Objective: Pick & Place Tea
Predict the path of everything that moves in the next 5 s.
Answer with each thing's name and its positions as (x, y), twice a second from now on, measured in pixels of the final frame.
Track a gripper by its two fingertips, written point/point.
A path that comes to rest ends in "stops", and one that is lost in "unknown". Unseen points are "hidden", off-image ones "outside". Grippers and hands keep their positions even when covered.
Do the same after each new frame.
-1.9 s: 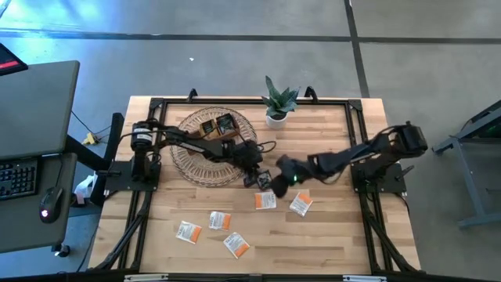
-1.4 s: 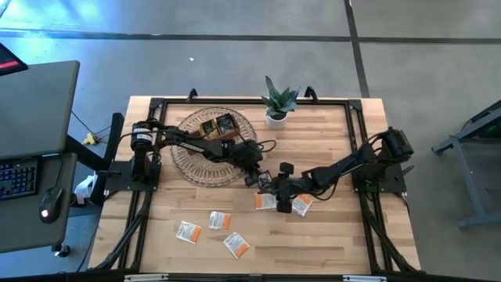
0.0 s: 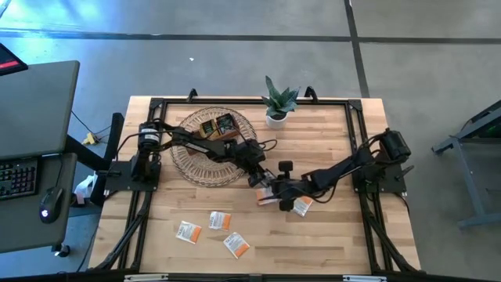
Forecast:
dark tea packet: (267, 180) (267, 184) (267, 185) (268, 186) (267, 186) (266, 190) (265, 184) (252, 159) (230, 125) (226, 125) (225, 124)
white and orange tea packet: (267, 196) (264, 200) (263, 202) stops
robot's left gripper: (262, 175)/(264, 181) (263, 179)/(264, 184) (263, 179)/(264, 183) (263, 179)/(265, 184) (263, 182)/(265, 186) (263, 180)/(265, 185) (263, 170)/(265, 174) (240, 136)/(243, 142) (212, 119)/(216, 125) stops
robot's right gripper: (271, 184)/(271, 181) (271, 189)/(271, 186) (271, 195)/(270, 189) (276, 192)/(274, 187) (271, 186)/(269, 181) (270, 192)/(270, 189) (272, 192)/(272, 191) (256, 154)/(256, 153) (235, 134)/(236, 133) (233, 129)/(234, 129) (233, 128)/(236, 128)

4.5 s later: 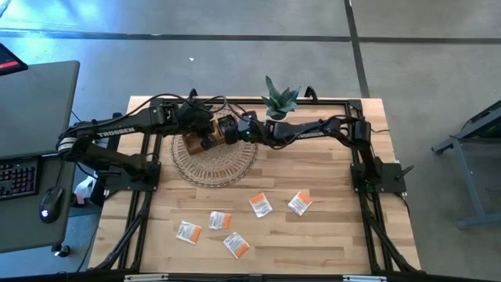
robot's left gripper: (209, 121)/(213, 127) (209, 122)/(213, 128) (209, 122)/(213, 128) (205, 124)/(209, 130) (215, 133)/(219, 139) (213, 128)/(217, 132) (217, 126)/(221, 129) (218, 129)/(223, 132) (221, 131)/(225, 134) (224, 130)/(227, 134) (227, 134)/(227, 134)
robot's right gripper: (233, 129)/(234, 129) (233, 128)/(236, 128) (229, 126)/(234, 126) (220, 131)/(224, 129) (246, 129)/(250, 124) (254, 136)/(257, 130) (266, 129)/(268, 123) stops

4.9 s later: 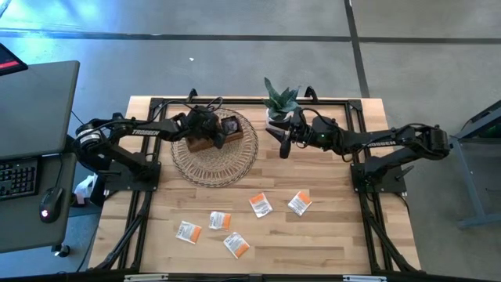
robot's left gripper: (225, 132)/(226, 133) (222, 127)/(222, 127) (219, 131)/(219, 131) (222, 129)/(222, 129) (222, 126)/(222, 126) (218, 117)/(220, 122) (219, 108)/(221, 112) (211, 131)/(213, 136) (206, 134)/(208, 139) stops
robot's right gripper: (266, 129)/(268, 123) (266, 129)/(268, 123) (266, 129)/(268, 123) (266, 129)/(268, 123) (266, 129)/(268, 123) (266, 129)/(268, 123) (256, 132)/(257, 129) (230, 132)/(230, 132) (232, 131)/(232, 131) (233, 131)/(233, 131) (227, 129)/(227, 129)

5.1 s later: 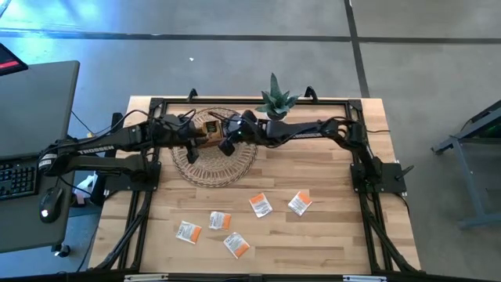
white and orange tea packet: (220, 221) (220, 221) (220, 221) (220, 220) (219, 220) (219, 220) (220, 221) (219, 216) (210, 185) (195, 134) (193, 133)
robot's left gripper: (206, 135)/(208, 140) (203, 172)/(204, 177) (202, 197)/(203, 201) (205, 211)/(207, 215) (210, 217)/(211, 220) (213, 219)/(214, 222) (213, 221)/(214, 222) (213, 221)/(213, 221) (203, 188)/(203, 188) (187, 135)/(187, 135) (182, 129)/(182, 129)
robot's right gripper: (225, 130)/(225, 130) (226, 164)/(226, 163) (230, 199)/(230, 199) (225, 223)/(225, 223) (230, 220)/(230, 220) (230, 220)/(230, 220) (230, 220)/(230, 220) (228, 221)/(228, 220) (238, 197)/(238, 195) (239, 185)/(239, 183) (240, 187)/(240, 185)

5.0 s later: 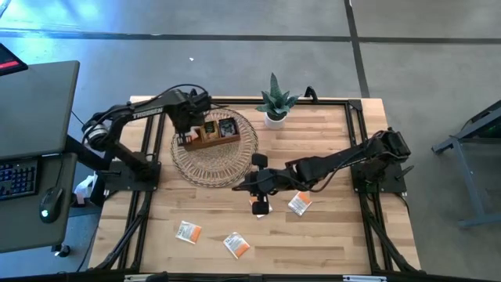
robot's left gripper: (182, 129)/(182, 129) (185, 129)/(185, 129) (188, 122)/(188, 122) (185, 124)/(185, 124) (185, 122)/(186, 125) (186, 127)/(188, 132) (196, 162)/(197, 166) (192, 175)/(193, 179) stops

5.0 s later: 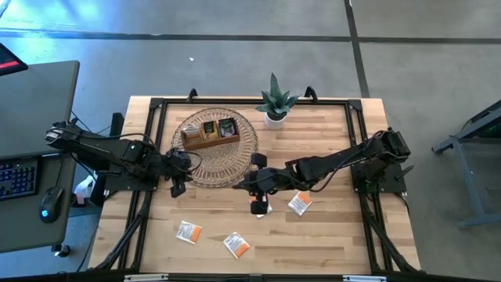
white and orange tea packet: (300, 204) (300, 204) (300, 204) hidden hidden hidden hidden hidden (231, 153) (228, 148) (224, 148)
robot's left gripper: (192, 174)/(193, 179) (193, 171)/(194, 176) (193, 171)/(194, 176) (193, 171)/(194, 176) (193, 171)/(194, 176) (193, 171)/(194, 176) (193, 171)/(194, 176) (197, 169)/(199, 173) (207, 171)/(208, 176) (217, 164)/(219, 168) (221, 159)/(223, 164)
robot's right gripper: (238, 186)/(238, 185) (235, 193)/(235, 189) (252, 208)/(252, 200) (291, 217)/(294, 209) (296, 211)/(299, 204) (298, 210)/(301, 205) (277, 202)/(277, 202) (238, 174)/(238, 174) (229, 162)/(229, 162) (223, 155)/(223, 154) (219, 157)/(219, 157)

